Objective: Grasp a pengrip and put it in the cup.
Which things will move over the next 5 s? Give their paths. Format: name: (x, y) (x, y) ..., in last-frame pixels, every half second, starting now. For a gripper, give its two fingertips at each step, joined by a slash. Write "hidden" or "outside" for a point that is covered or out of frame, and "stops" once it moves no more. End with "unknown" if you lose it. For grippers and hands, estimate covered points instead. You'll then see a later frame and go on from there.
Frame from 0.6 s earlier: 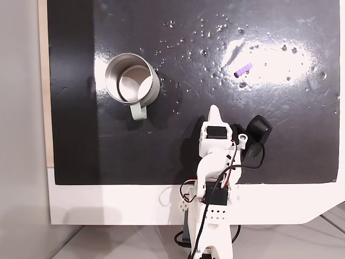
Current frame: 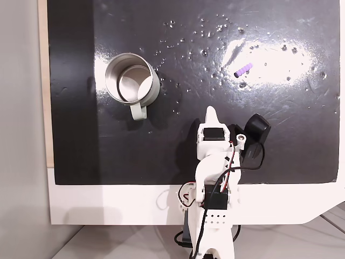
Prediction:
purple pen grip: (243, 70) hidden hidden hidden hidden hidden (250, 70) (251, 75) hidden hidden hidden
gripper: (213, 112)/(213, 112) (205, 105)/(205, 105) (202, 100)/(202, 100) (214, 92)/(214, 92) (234, 82)/(226, 70) (244, 79)/(230, 61) (247, 76)/(240, 68) (253, 83)/(253, 83) (220, 90)/(220, 90) (162, 133)/(162, 133) (117, 121)/(117, 121)

